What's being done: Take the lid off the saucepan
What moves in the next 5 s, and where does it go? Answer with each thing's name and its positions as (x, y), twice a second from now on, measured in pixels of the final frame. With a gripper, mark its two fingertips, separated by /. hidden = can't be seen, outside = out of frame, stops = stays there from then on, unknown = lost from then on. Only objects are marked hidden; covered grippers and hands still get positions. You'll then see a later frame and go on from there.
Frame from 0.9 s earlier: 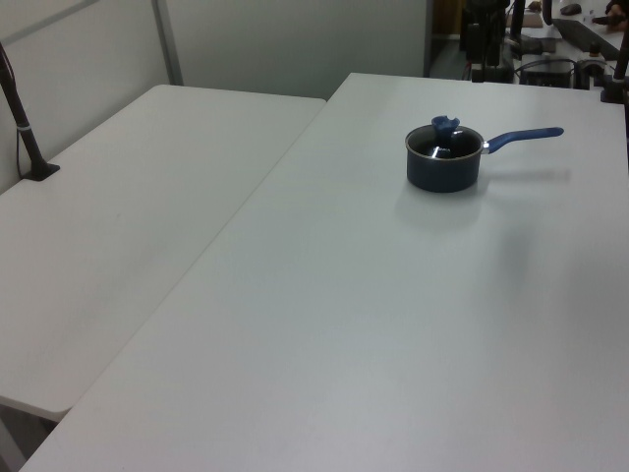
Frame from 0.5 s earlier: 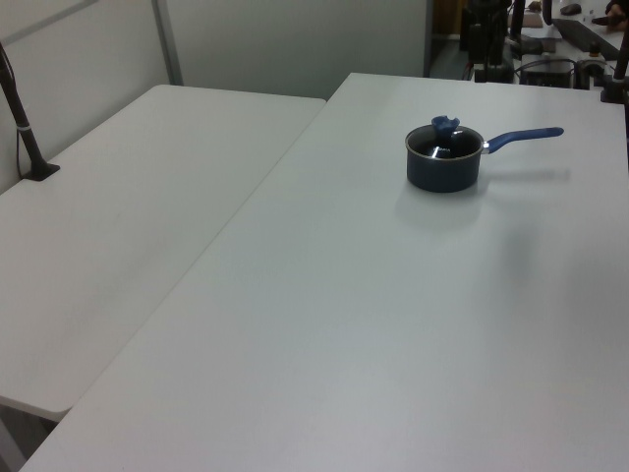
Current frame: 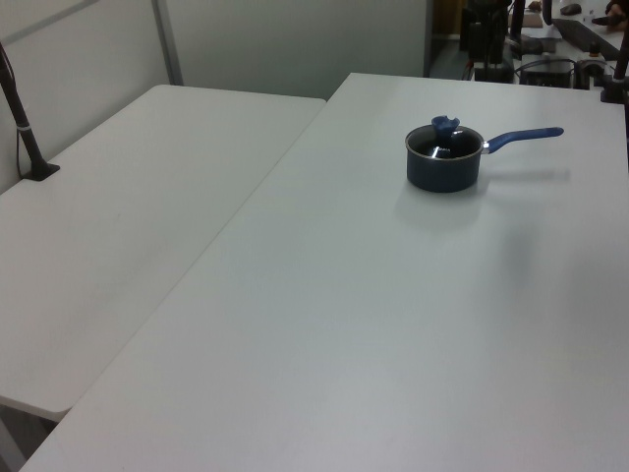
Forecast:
glass lid with blue knob: (444, 141) (444, 141) (444, 141) (444, 141) (444, 141) (444, 141) (444, 141) (445, 133) (438, 141) (426, 188) (431, 228)
gripper: (495, 65)/(481, 82) (499, 58)/(482, 73) (476, 78)/(455, 92) (467, 101)/(446, 116) (459, 110)/(440, 125) (452, 120)/(435, 135) (446, 125)/(436, 135) (450, 116)/(439, 126) (446, 122)/(437, 133) (423, 164)/(417, 178) (428, 208)/(425, 225)

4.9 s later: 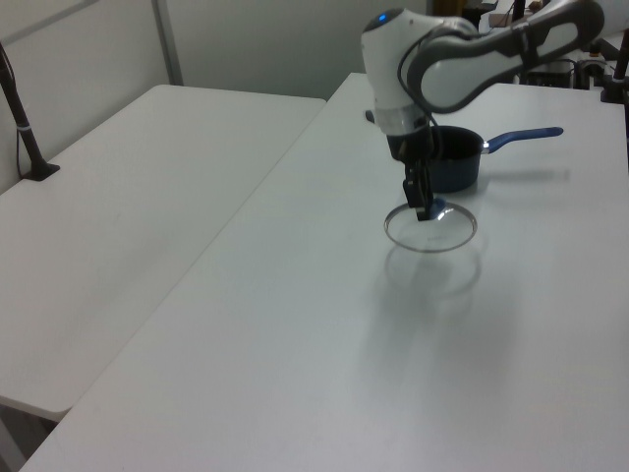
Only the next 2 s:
glass lid with blue knob: (430, 225) (433, 247) (429, 254) stops
gripper: (429, 203)/(425, 220) (430, 227)/(427, 244) (428, 233)/(425, 255) (422, 212)/(416, 239) (438, 127)/(425, 148)

